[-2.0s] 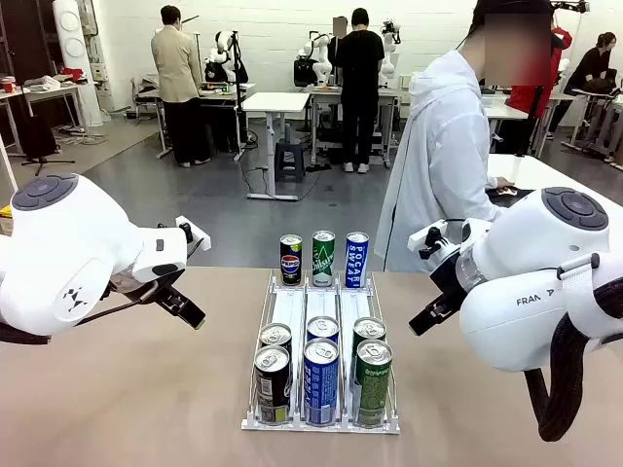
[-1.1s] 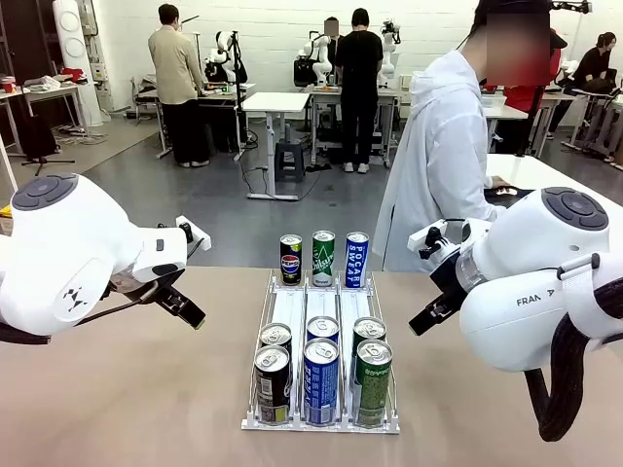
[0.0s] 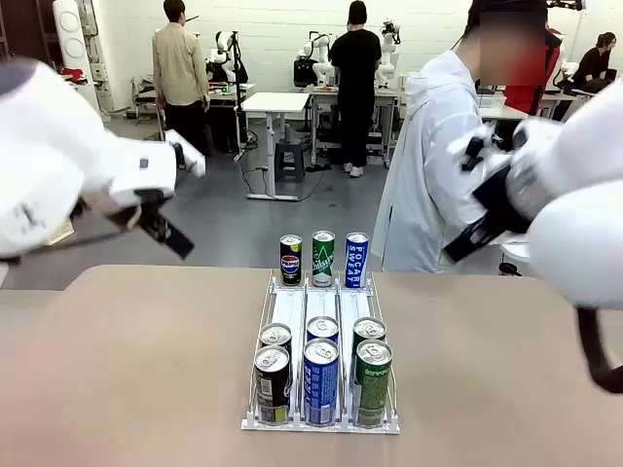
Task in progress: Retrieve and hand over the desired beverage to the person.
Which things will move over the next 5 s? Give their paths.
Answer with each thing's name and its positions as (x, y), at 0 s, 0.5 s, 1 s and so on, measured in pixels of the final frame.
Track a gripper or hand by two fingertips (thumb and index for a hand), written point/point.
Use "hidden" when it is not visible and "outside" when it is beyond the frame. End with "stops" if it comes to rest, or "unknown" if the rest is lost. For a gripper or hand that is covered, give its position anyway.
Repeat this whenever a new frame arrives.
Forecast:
black serving tray: hidden (536, 210) (537, 210) (537, 209) (519, 214) (468, 207) (417, 200) (381, 195) (355, 190) (330, 186) (318, 184)
hand on the left: outside (561, 229)/(553, 235) (561, 228)/(553, 235) (548, 226)/(538, 234) (495, 222)/(486, 231) (430, 206)/(422, 214) (364, 189)/(358, 197) (321, 179)/(317, 187) (293, 175)/(291, 183) (266, 170)/(266, 179) (244, 172)/(246, 181)
hand on the right: outside outside outside (510, 183)/(519, 183) (525, 191)/(535, 191) (498, 195)/(504, 199) (471, 200)/(473, 207) (449, 197)/(448, 205) (430, 189)/(427, 197) (411, 181)/(406, 189) (401, 175)/(395, 182)
robot's left gripper: (190, 257)/(157, 229) (179, 190)/(141, 158) (187, 199)/(153, 173) (65, 137)/(50, 144) outside outside stops
robot's right gripper: (484, 233)/(447, 258) (532, 154)/(483, 186) (533, 171)/(489, 197) outside outside outside stops

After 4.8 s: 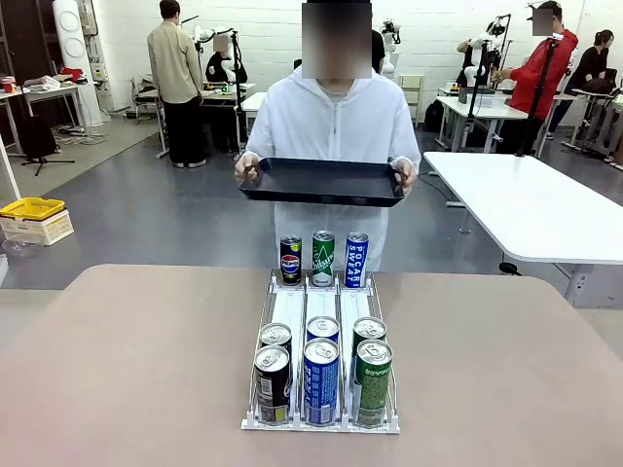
black serving tray: (322, 182) (312, 187) (309, 187) (318, 188) (328, 194) (333, 200) (334, 202) stops
black Pepsi can: (291, 260) (291, 260) (291, 260) (291, 260) (291, 260) (291, 260) (290, 258) (291, 226) (293, 183) (294, 183) (293, 208)
hand on the left: (249, 169)/(252, 178) (235, 176)/(238, 186) (231, 176)/(233, 186) (243, 176)/(246, 187) (273, 199)/(261, 211) (304, 230)/(271, 242) (304, 237)/(275, 246) (304, 208)/(275, 219) (308, 162)/(277, 174) (309, 161)/(278, 174) (308, 189)/(277, 201)
hand on the right: (405, 174)/(399, 181) (395, 177)/(389, 184) (386, 176)/(386, 185) (387, 179)/(391, 189) (391, 185)/(395, 195) (392, 190)/(397, 200) stops

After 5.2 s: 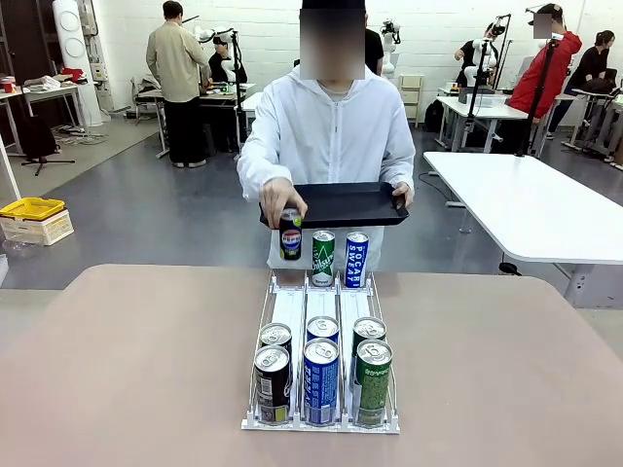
black Pepsi can: (290, 234) (290, 259) stops
hand on the left: (304, 216)/(275, 228) (295, 228)/(269, 241) (278, 211)/(258, 228) (265, 206)/(255, 219) (252, 201)/(253, 211) (252, 195)/(255, 205) (255, 190)/(258, 200) (256, 189)/(259, 199) outside outside outside
robot's left gripper: outside outside outside (165, 291)/(126, 269) (209, 334)/(154, 314) (208, 331)/(154, 310) (208, 333)/(154, 313) (251, 355)/(189, 347) (284, 358)/(226, 355) (287, 355)/(230, 351) (292, 355)/(237, 352)

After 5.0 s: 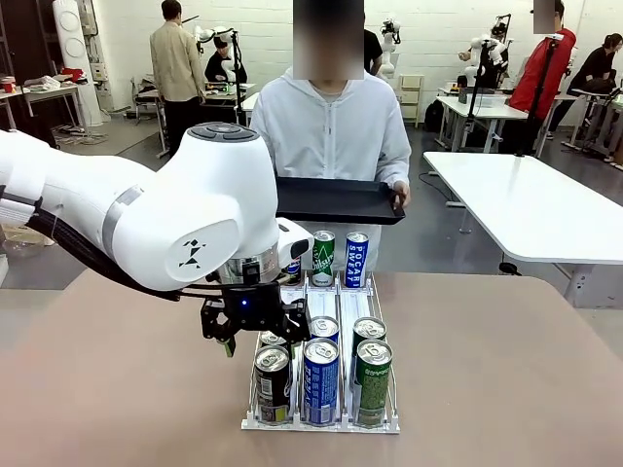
black serving tray: (330, 200) (330, 201) (330, 201) (330, 201) (330, 201) (330, 200) (325, 191) (319, 204) (312, 230) (308, 243) (308, 243)
black Pepsi can: (273, 385) (273, 385) (272, 385) (272, 384) (273, 382) (280, 351) (292, 246) (298, 204) stops
black Pepsi can: (276, 359) (276, 359) (276, 359) (276, 359) (276, 359) (273, 383) stops
hand on the left: outside outside outside outside outside outside (249, 174)/(253, 184) (237, 187)/(242, 199) (217, 209)/(224, 224) (206, 222)/(215, 236) (204, 223)/(213, 236)
hand on the right: (396, 195)/(396, 204) (397, 196)/(396, 204) (397, 196)/(396, 204) (397, 196)/(396, 204) (397, 196)/(396, 204) (397, 196)/(396, 204) (401, 184)/(396, 194) (406, 192)/(400, 205) (414, 215)/(406, 231) (415, 226)/(407, 243) (415, 225)/(407, 242)
robot's left gripper: (292, 355)/(237, 352) (295, 363)/(240, 360) (291, 366)/(249, 364) (282, 366)/(269, 366) (289, 366)/(261, 365) (304, 341)/(267, 334) (317, 212)/(275, 206) (315, 185)/(279, 184) stops

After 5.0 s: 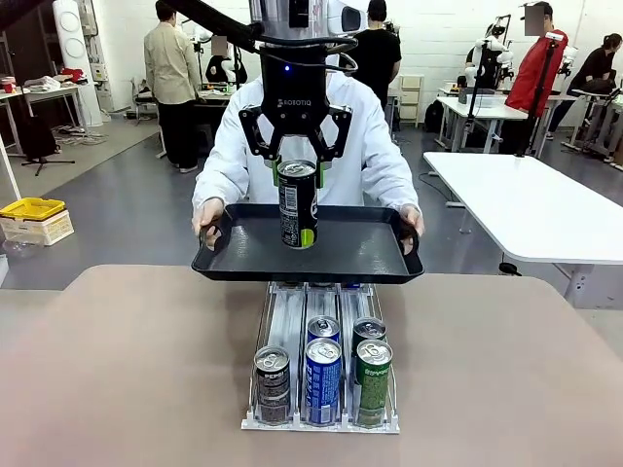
black serving tray: (308, 243) (310, 244) (312, 246) (315, 242) (316, 237) (316, 237) (315, 235) (313, 230) (314, 207) (320, 185) (323, 192)
black Pepsi can: (298, 204) (297, 205) (297, 205) (294, 206) (288, 209) (284, 217) (284, 217) (282, 211) (285, 189) (289, 166) (297, 176)
hand on the left: (204, 223)/(213, 236) (206, 222)/(215, 236) (207, 221)/(216, 235) (209, 218)/(217, 231) (210, 214)/(218, 226) (212, 213)/(219, 225) (213, 212)/(220, 224) (212, 205)/(219, 218) (220, 186)/(226, 197) outside (256, 177)/(258, 189)
hand on the right: (415, 225)/(407, 242) (420, 226)/(411, 244) (424, 227)/(416, 246) (428, 224)/(418, 244) (429, 220)/(420, 239) (428, 219)/(419, 239) (426, 218)/(418, 237) (422, 212)/(414, 232) (417, 193)/(410, 207) (396, 173)/(396, 185) (390, 183)/(393, 192)
robot's left gripper: (320, 186)/(283, 184) (320, 186)/(283, 184) (320, 186)/(283, 185) (314, 179)/(281, 180) (304, 194)/(274, 194) (308, 199)/(267, 197) (311, 197)/(264, 193) (311, 195)/(262, 191) (301, 189)/(240, 177) (261, 247)/(201, 235) (257, 252)/(197, 240)

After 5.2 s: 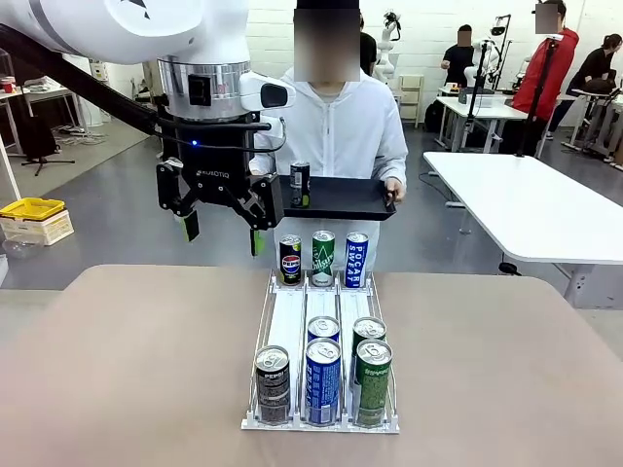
black serving tray: (324, 197) (322, 201) (318, 199) (319, 198) (319, 200) (320, 200) (320, 202) (320, 202) (320, 204) (318, 205) (315, 206)
blue Pocari Sweat can: (356, 260) (356, 260) (356, 260) (356, 260) (356, 260) (357, 252) (362, 195) (364, 172) (359, 207) (354, 259) (354, 260)
hand on the left: (256, 177)/(258, 189) (255, 185)/(256, 196) (254, 191)/(253, 200) (255, 190)/(254, 199) (256, 191)/(254, 200) (257, 192)/(255, 201) (256, 193)/(255, 202) (255, 193)/(254, 203) (255, 194)/(253, 204) (253, 195)/(251, 205) (250, 197)/(248, 207)
hand on the right: (389, 190)/(392, 197) (389, 189)/(393, 198) (387, 180)/(397, 192) (343, 232)/(375, 244) (343, 241)/(371, 245) (345, 232)/(374, 234) (349, 168)/(381, 172) (349, 147)/(383, 150) (347, 180)/(377, 185) (343, 236)/(371, 241) (383, 206)/(394, 224)
robot's left gripper: (258, 253)/(198, 240) (238, 227)/(184, 213) (86, 171)/(64, 166) (43, 183)/(27, 185) stops

